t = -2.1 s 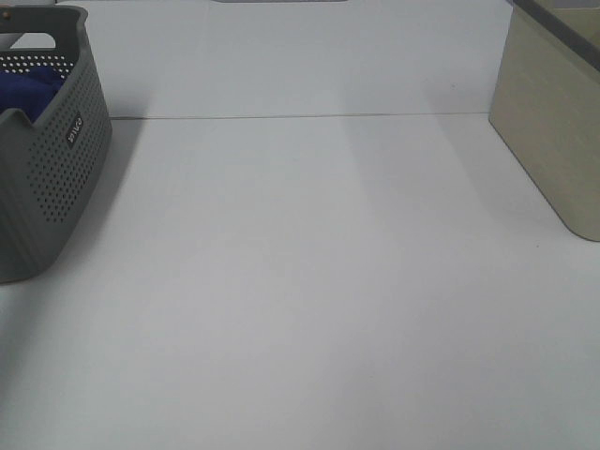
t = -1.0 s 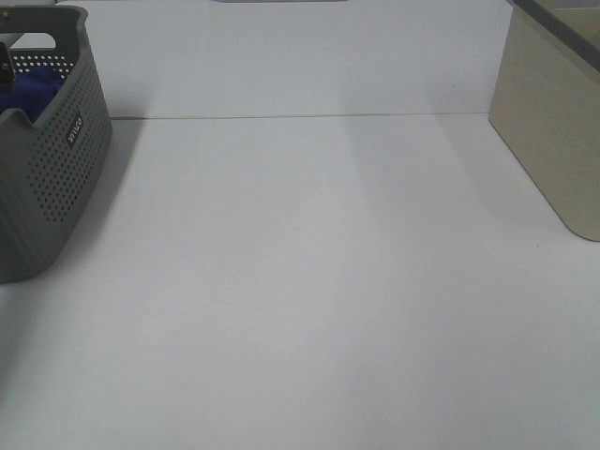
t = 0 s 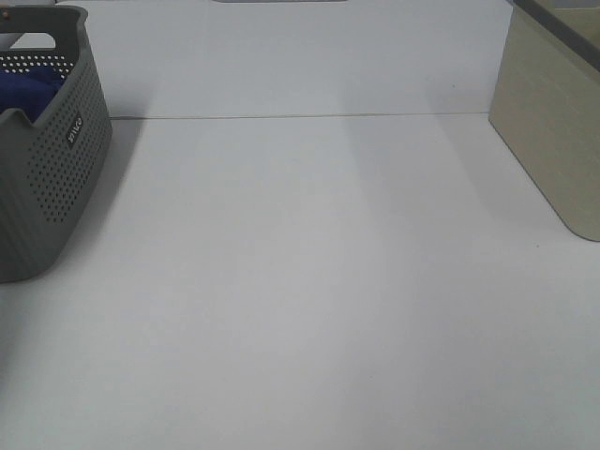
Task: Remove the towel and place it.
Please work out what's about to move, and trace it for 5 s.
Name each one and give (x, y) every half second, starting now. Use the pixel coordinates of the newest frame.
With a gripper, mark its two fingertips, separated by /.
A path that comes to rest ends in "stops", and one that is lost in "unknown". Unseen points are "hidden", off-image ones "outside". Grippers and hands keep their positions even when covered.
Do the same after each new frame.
blue towel: (22, 97) (22, 95) (22, 95) (33, 93) (70, 80) (103, 71) (133, 66) (139, 75) (145, 75) (152, 75) (153, 75)
right gripper: outside outside outside outside outside (482, 127)/(444, 201) (328, 87)/(307, 143) (273, 66)/(258, 106) (225, 92)/(204, 136) (231, 106)/(225, 120) (233, 108)/(231, 115)

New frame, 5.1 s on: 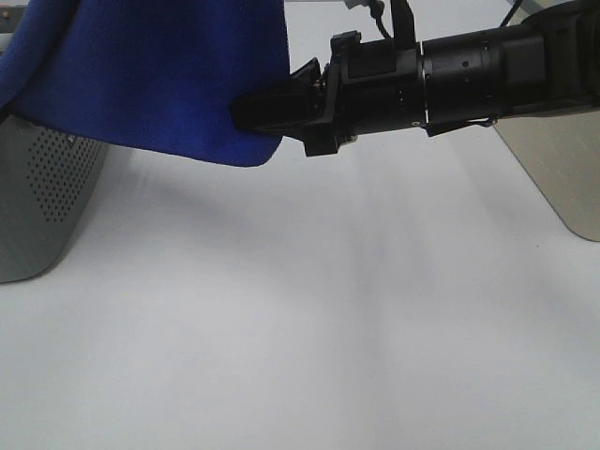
blue towel: (153, 75) (184, 66) (225, 45) (250, 77) (302, 99) (316, 104) (308, 92) (306, 76) (303, 65) (307, 70) (321, 76)
right gripper: (233, 108)/(231, 115) (305, 97)/(305, 106) (461, 1)/(463, 5) outside outside outside outside outside outside outside outside

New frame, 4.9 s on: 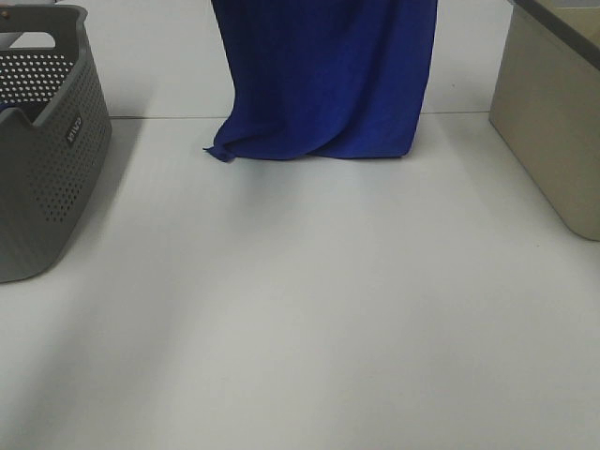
blue towel: (326, 77) (307, 73) (302, 78) (304, 87) (305, 121) (305, 206) (304, 286) (304, 321) stops
left gripper: outside outside outside outside (58, 73)/(54, 82) (49, 213)/(46, 224) (43, 309)/(40, 322) outside outside outside outside
right gripper: outside outside outside outside (540, 43)/(545, 53) (554, 170)/(559, 181) (564, 258)/(568, 270) outside outside outside outside

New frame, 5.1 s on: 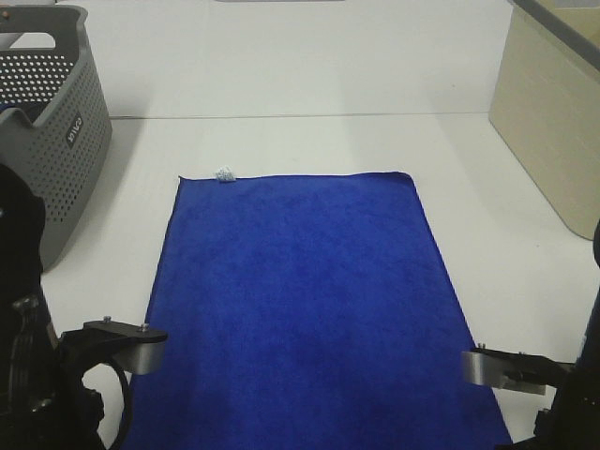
left gripper: outside outside outside outside (71, 234)/(137, 250) (110, 205)/(169, 219) (154, 172)/(207, 182) (145, 172)/(196, 179) (130, 188)/(181, 193) (132, 193)/(182, 198) (138, 203)/(187, 207)
right gripper: outside outside outside outside (511, 242)/(448, 258) (504, 201)/(439, 209) (496, 153)/(429, 153) (480, 157)/(416, 154) (466, 178)/(406, 178) (462, 192)/(405, 193) (461, 190)/(405, 193)

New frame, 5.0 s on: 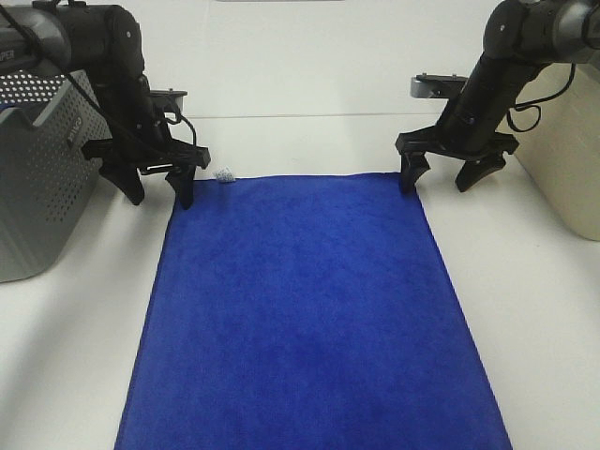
blue towel: (305, 323) (305, 323) (305, 323) (305, 323) (305, 323) (305, 323) (306, 319) (306, 307) (305, 294) (304, 283) (304, 276)
left gripper: (138, 203)/(187, 207) (166, 206)/(215, 209) (186, 206)/(233, 208) (188, 204)/(235, 206) (188, 204)/(235, 206) (199, 204)/(227, 205) (211, 195)/(216, 196) (210, 167)/(215, 168) (210, 137)/(215, 138) (215, 112)/(220, 113) (217, 104)/(223, 105)
right gripper: (461, 190)/(405, 193) (434, 190)/(378, 195) (422, 189)/(367, 192) (412, 186)/(358, 186) (411, 188)/(359, 189) (403, 191)/(373, 192) (393, 185)/(388, 185) (390, 154)/(386, 153) (388, 122)/(383, 121) (389, 98)/(384, 97) (390, 84)/(385, 83)

